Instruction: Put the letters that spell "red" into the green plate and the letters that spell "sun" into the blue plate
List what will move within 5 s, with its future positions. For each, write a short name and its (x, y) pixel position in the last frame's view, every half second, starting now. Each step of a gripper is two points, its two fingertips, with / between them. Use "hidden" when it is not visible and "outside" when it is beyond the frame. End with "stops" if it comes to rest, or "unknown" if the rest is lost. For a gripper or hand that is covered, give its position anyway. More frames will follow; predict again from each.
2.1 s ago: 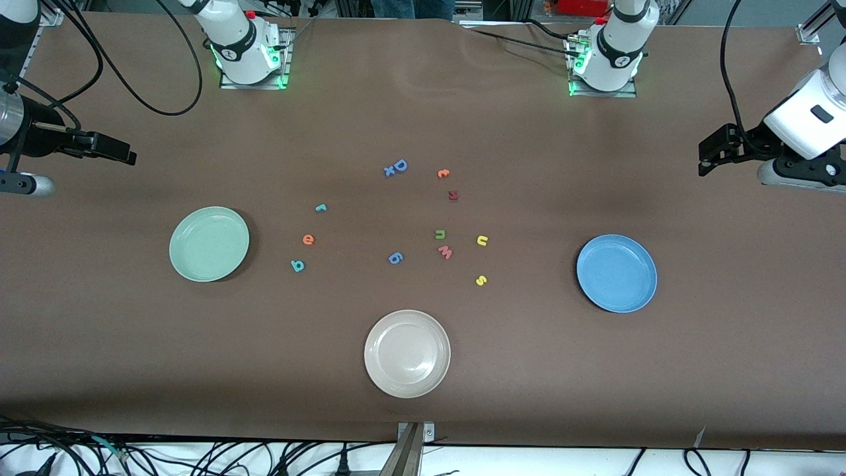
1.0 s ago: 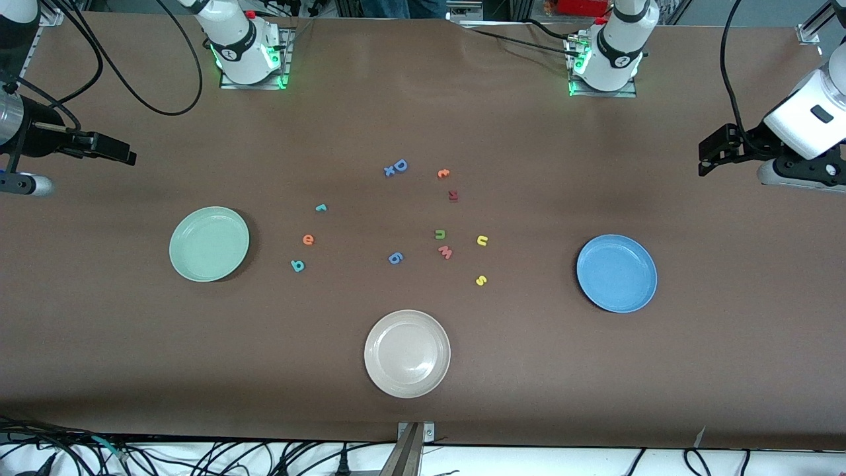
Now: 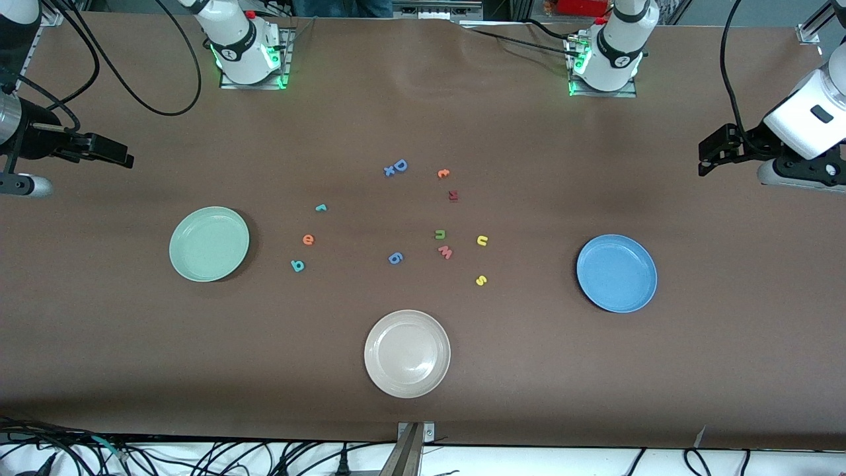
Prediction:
robot's left gripper: (701, 172)/(758, 180) (700, 172)/(757, 180) (698, 168)/(755, 175) (695, 165)/(752, 173) (694, 165)/(750, 173) (694, 165)/(750, 173) (695, 166)/(751, 174) (694, 167)/(750, 175) (689, 180)/(742, 187) (638, 222)/(686, 233) (536, 261)/(576, 271)
robot's right gripper: (82, 158)/(130, 163) (81, 161)/(129, 165) (81, 161)/(129, 166) (81, 161)/(129, 166) (81, 161)/(129, 166) (81, 161)/(129, 166) (81, 161)/(129, 166) (81, 161)/(129, 166) (81, 161)/(129, 166) (84, 163)/(132, 167) (94, 178)/(141, 183)

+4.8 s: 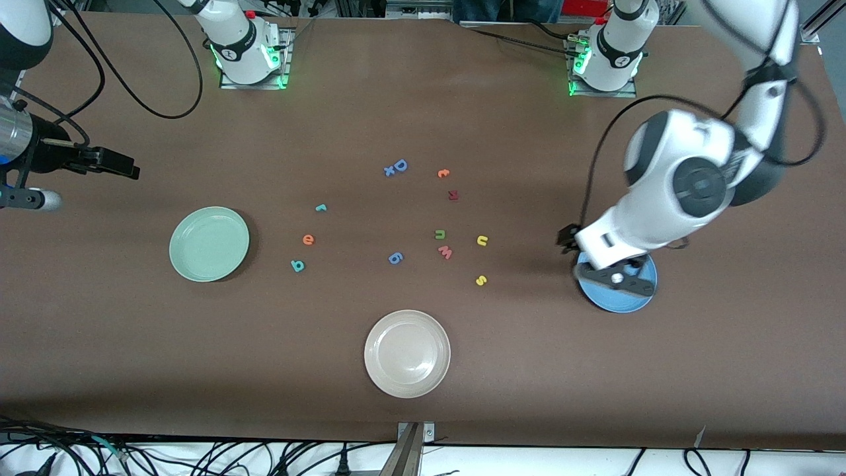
robot's left gripper: (565, 250)/(608, 262) (505, 273)/(542, 274) (467, 280)/(500, 275) (464, 282)/(493, 277) (470, 282)/(491, 278) (477, 279)/(488, 277) (514, 278)/(526, 276) (592, 288)/(605, 288) (609, 275)/(624, 275) (583, 273)/(621, 277) (511, 258)/(549, 258)
robot's right gripper: (89, 170)/(136, 174) (110, 194)/(155, 198) (180, 217)/(219, 231) (234, 248)/(267, 265) (261, 269)/(289, 287) (280, 264)/(306, 282) (286, 258)/(311, 275) (292, 264)/(305, 273) (293, 265)/(303, 272) (260, 256)/(272, 264) (209, 237)/(222, 243)

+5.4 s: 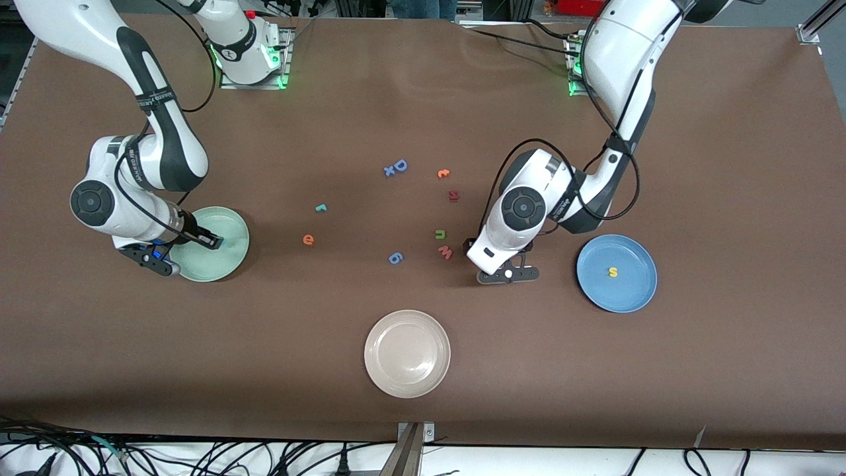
robot's left gripper: (474, 252)/(510, 250) (462, 248)/(495, 244) (466, 244)/(498, 241) (472, 241)/(491, 239) (479, 240)/(490, 239) (528, 246)/(540, 246) (602, 261)/(614, 262) (596, 260)/(617, 262) (586, 260)/(622, 264) (544, 256)/(581, 262) (472, 239)/(509, 241)
robot's right gripper: (203, 233)/(219, 241) (200, 230)/(230, 246) (246, 236)/(277, 250) (276, 238)/(306, 251) (288, 237)/(317, 250) (302, 243)/(316, 249) (307, 241)/(320, 247) (310, 242)/(319, 246) (294, 241)/(303, 245) (228, 236)/(237, 239) (200, 234)/(217, 238)

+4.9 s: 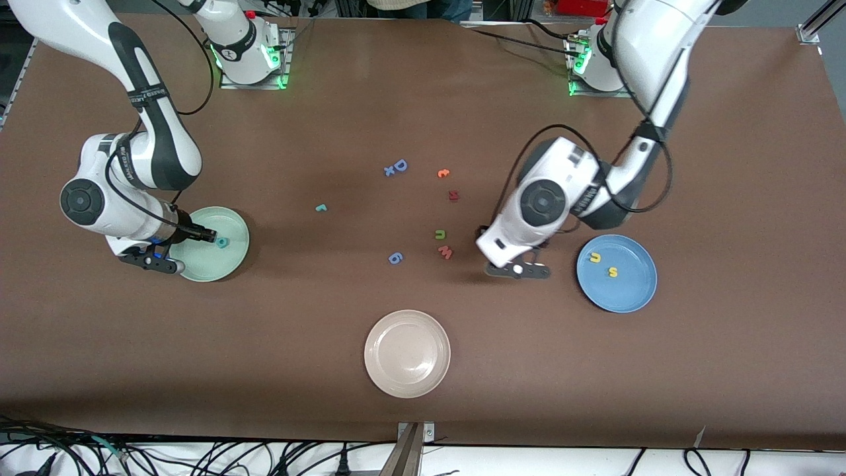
green letter n: (440, 234) hidden hidden hidden hidden hidden hidden hidden hidden (631, 258) (631, 258)
robot's left gripper: (488, 242)/(525, 245) (437, 236)/(473, 238) (430, 225)/(463, 227) (428, 231)/(457, 233) (438, 234)/(448, 235) (462, 238)/(472, 238) (529, 263)/(540, 263) (601, 269)/(612, 270) (633, 264)/(644, 265) (626, 258)/(654, 261) (601, 232)/(645, 242)
robot's right gripper: (202, 235)/(214, 238) (212, 230)/(240, 241) (271, 227)/(297, 242) (305, 224)/(329, 239) (309, 207)/(332, 221) (307, 201)/(330, 215) (309, 201)/(330, 214) (315, 204)/(326, 211) (319, 206)/(324, 210) (306, 208)/(311, 212) (250, 215)/(256, 218)

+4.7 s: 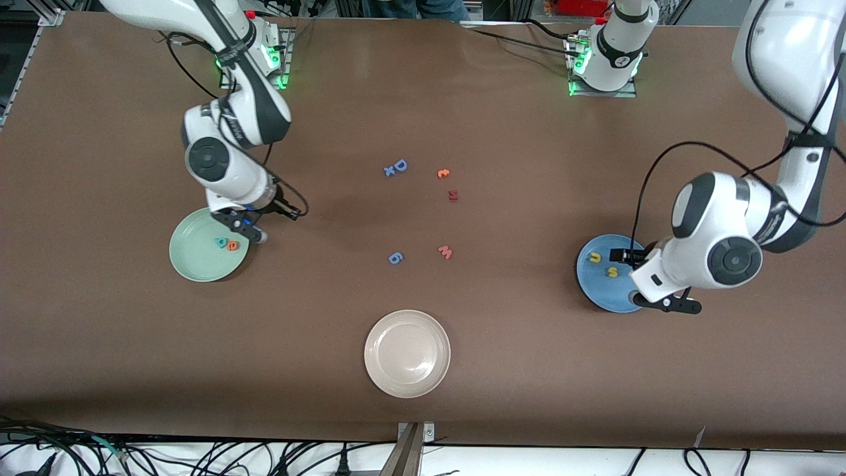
robot's left gripper: (616, 256)/(656, 262) (612, 208)/(662, 218) (684, 184)/(741, 191) (678, 180)/(732, 188) (674, 160)/(728, 168) stops
robot's right gripper: (283, 210)/(289, 214) (224, 219)/(230, 221) (191, 222)/(205, 225) (186, 221)/(221, 230) (199, 220)/(235, 231) (157, 216)/(197, 226) (109, 193)/(155, 197) (80, 148)/(130, 152) (78, 149)/(128, 152) (73, 155)/(124, 159) (75, 157)/(126, 160)

